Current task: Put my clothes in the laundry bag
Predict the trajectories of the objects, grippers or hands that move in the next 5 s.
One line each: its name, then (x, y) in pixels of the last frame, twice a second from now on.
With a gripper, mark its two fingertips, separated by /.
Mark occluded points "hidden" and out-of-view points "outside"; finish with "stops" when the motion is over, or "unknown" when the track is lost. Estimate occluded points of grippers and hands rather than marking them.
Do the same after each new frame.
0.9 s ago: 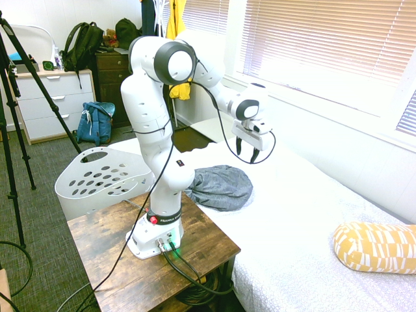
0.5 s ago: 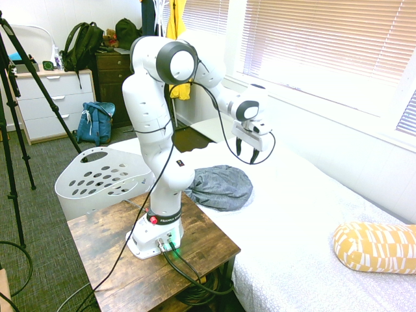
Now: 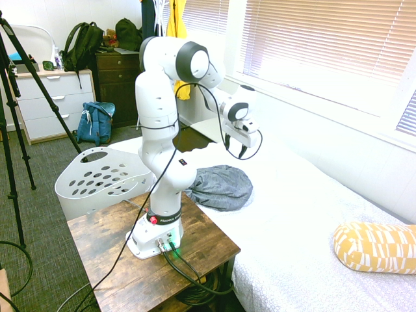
gray shirt: (217, 188) (217, 188) (216, 188) (215, 188) (215, 189) (214, 188) (214, 188) (210, 181) (196, 163) (171, 146) (133, 131)
gripper: (240, 157)/(229, 149) (226, 177)/(217, 169) (212, 189)/(203, 179) (205, 197)/(195, 189) (204, 197)/(194, 190) (202, 197)/(195, 191) (201, 195)/(198, 193) (201, 190)/(200, 189) (197, 144)/(196, 143) (175, 87)/(174, 86) (131, 75)/(129, 75)

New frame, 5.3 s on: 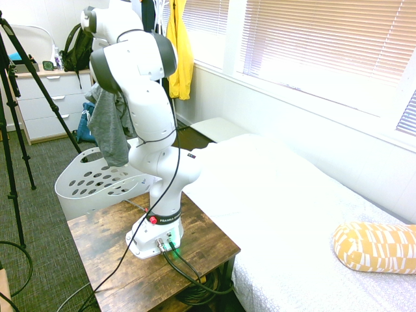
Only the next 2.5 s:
gray shirt: (112, 122) (104, 152) (101, 166) hidden hidden hidden
gripper: (117, 79)/(115, 78) (108, 113)/(105, 112) (97, 137)/(95, 137) (104, 138)/(95, 136) (168, 138)/(154, 135) (224, 147)/(211, 142)

